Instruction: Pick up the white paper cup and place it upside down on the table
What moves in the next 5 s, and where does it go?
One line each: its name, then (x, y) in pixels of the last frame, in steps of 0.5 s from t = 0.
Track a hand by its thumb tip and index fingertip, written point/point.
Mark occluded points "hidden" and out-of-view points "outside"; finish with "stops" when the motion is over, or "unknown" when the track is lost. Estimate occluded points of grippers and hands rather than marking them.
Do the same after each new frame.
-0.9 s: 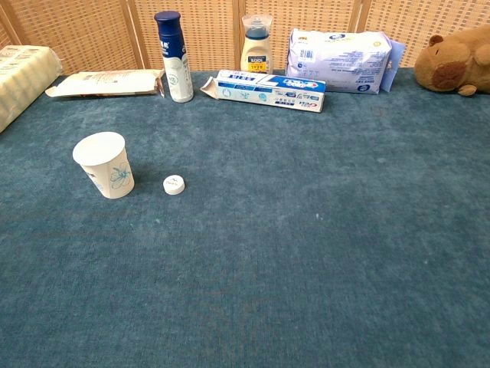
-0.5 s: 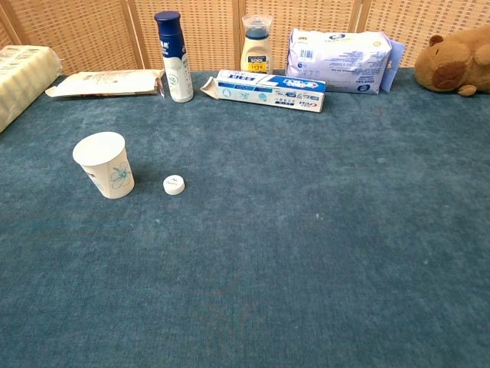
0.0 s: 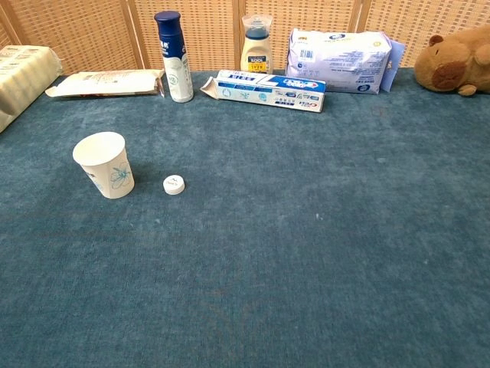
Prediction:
white paper cup: (106, 164) (106, 164) (106, 164) (106, 163) (113, 153) (111, 151) (102, 155) stops
five-fingered robot hand: outside (55, 182)/(110, 124) (75, 184)/(126, 132) (93, 173)/(123, 140) (102, 162)/(113, 125) (92, 159)/(105, 113) (71, 155)/(101, 102) (65, 162)/(108, 116) (83, 174)/(125, 138) (99, 179)/(132, 151) (96, 178)/(129, 150)

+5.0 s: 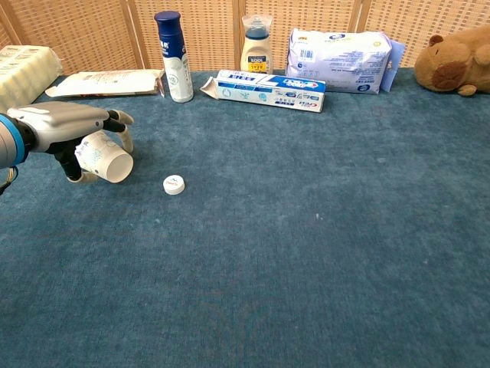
white paper cup: (102, 156) (98, 157) (92, 156) (113, 133) (144, 149) (159, 154) (169, 159) (170, 167) (164, 176) stops
five-fingered robot hand: (96, 178)/(129, 150) (91, 179)/(126, 153) (85, 176)/(116, 153) (113, 147)/(138, 117) (143, 145)/(151, 117) (159, 149)/(165, 121) (170, 154)/(175, 127) (171, 159)/(182, 134) (163, 152)/(180, 124) (115, 129)/(139, 82) outside

